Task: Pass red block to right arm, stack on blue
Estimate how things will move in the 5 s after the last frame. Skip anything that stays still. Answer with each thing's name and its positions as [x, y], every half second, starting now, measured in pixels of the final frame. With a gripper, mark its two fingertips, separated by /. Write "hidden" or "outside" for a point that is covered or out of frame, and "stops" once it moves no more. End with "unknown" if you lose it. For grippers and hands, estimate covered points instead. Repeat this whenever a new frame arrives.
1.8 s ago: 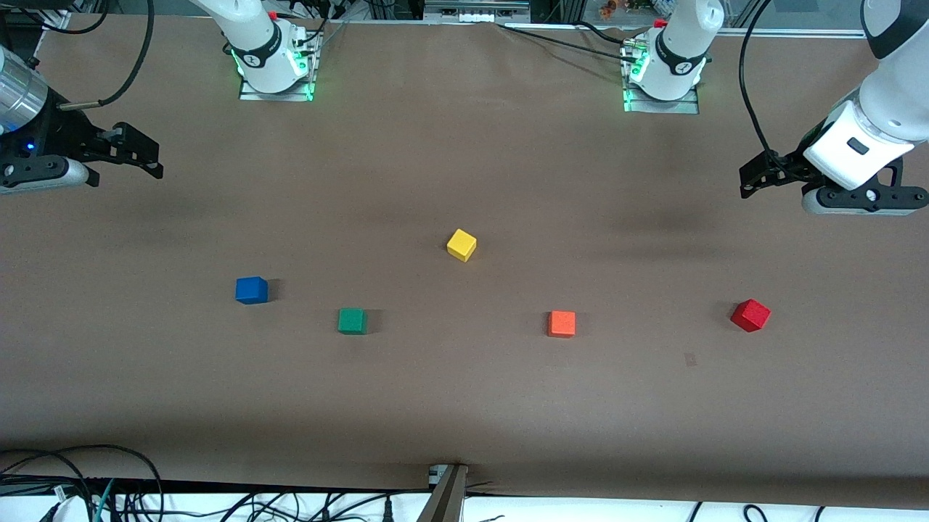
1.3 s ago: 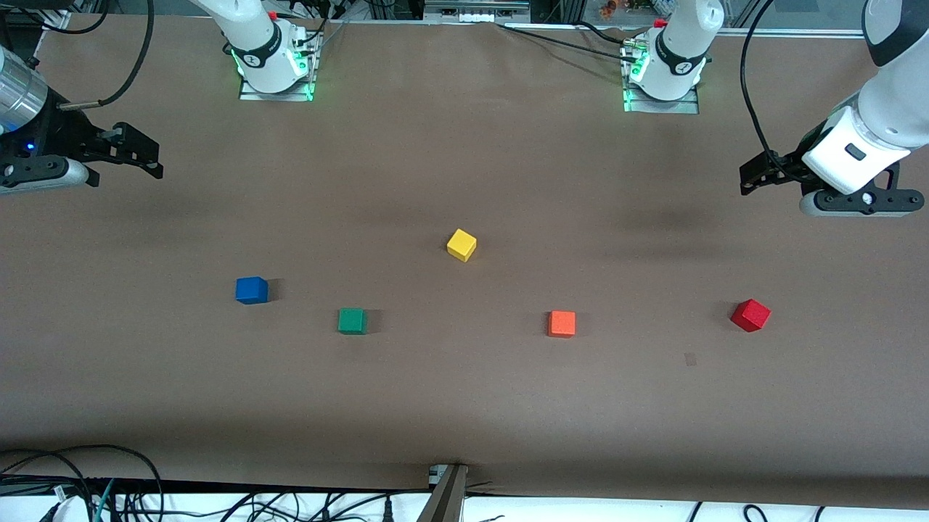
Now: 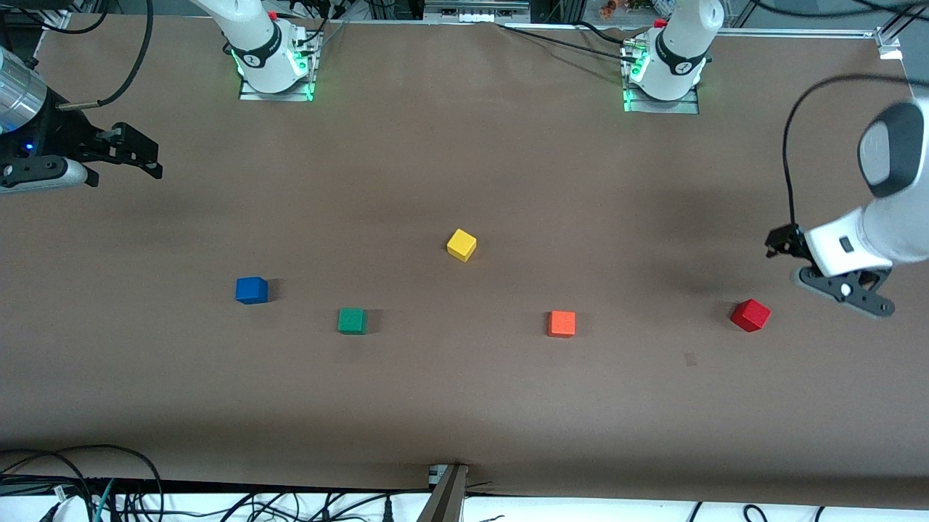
red block: [750, 315] [750, 315] [750, 316] [744, 314] [725, 319] [683, 322] [600, 306] [505, 277] [436, 252] [404, 232] [393, 228]
robot's left gripper: [770, 253]/[819, 275] [755, 299]/[792, 325] [741, 298]/[773, 323] [728, 300]/[754, 320] [730, 306]/[746, 324] [676, 313]/[686, 336] [593, 293]/[598, 319] [496, 263]/[498, 290] [422, 237]/[424, 265] [390, 218]/[390, 246] [386, 218]/[387, 246]
robot's right gripper: [99, 181]/[157, 174] [88, 181]/[146, 175] [85, 182]/[142, 177] [77, 183]/[134, 180] stops

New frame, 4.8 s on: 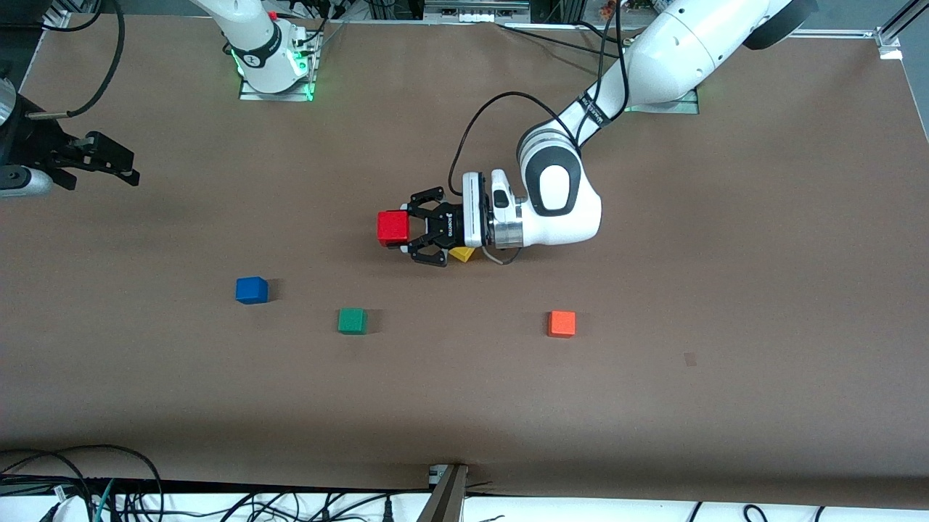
robot's right gripper: [77, 184]/[134, 180] [77, 184]/[134, 180] [78, 184]/[135, 180] [152, 192]/[194, 176] [268, 228]/[278, 216] [322, 249]/[315, 241] [363, 251]/[355, 239] [387, 254]/[383, 243] [390, 250]/[386, 239] [392, 239]/[388, 229] [395, 238]/[393, 231]

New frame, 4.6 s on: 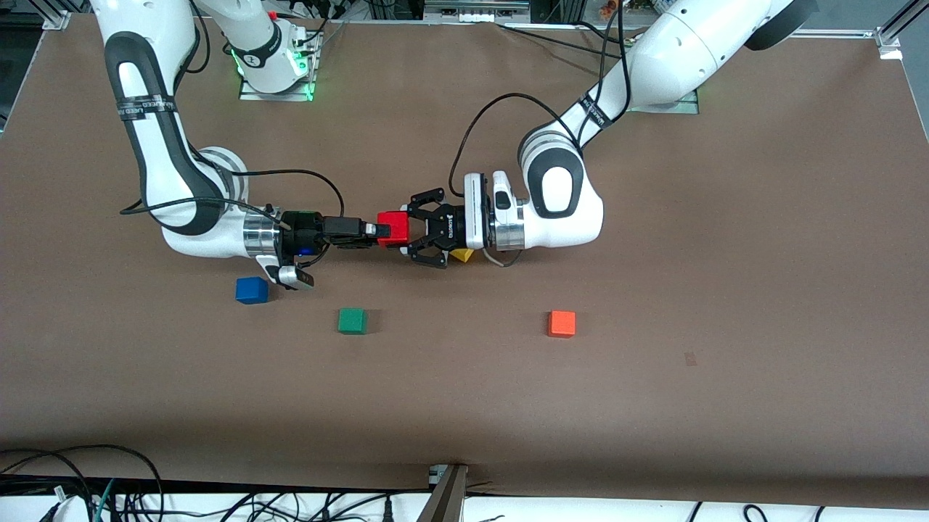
red block: [393, 228] [393, 228] [376, 234] [306, 244] [233, 253] [230, 277] [241, 290] stops
robot's left gripper: [386, 218]/[386, 246] [386, 218]/[386, 246] [392, 209]/[392, 256] [425, 221]/[422, 268] [497, 226]/[487, 271] [534, 217]/[525, 261] [588, 215]/[588, 258] [635, 205]/[655, 247] [673, 191]/[718, 219] [724, 191]/[776, 197] [752, 181]/[809, 184]
robot's right gripper: [393, 238]/[391, 230] [395, 238]/[393, 231] [381, 244]/[378, 237] [296, 249]/[299, 242] [214, 256]/[228, 250] [210, 289]/[231, 284] [228, 297]/[250, 293] [229, 292]/[251, 288] stops

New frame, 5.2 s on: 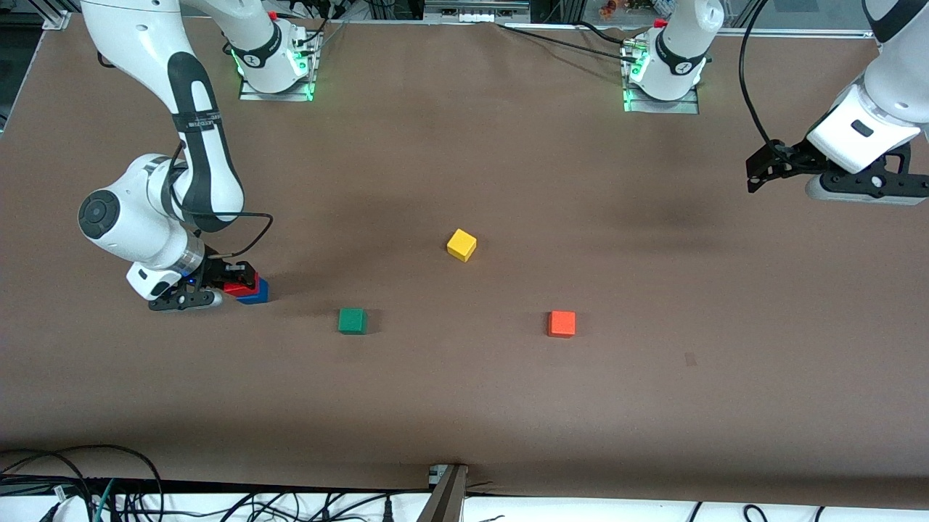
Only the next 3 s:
robot's right gripper: [229, 288]/[251, 285] [226, 289]/[249, 287] [226, 290]/[249, 288] [218, 290]/[255, 289] [187, 301]/[230, 296] [159, 276]/[203, 276] [101, 200]/[149, 203]

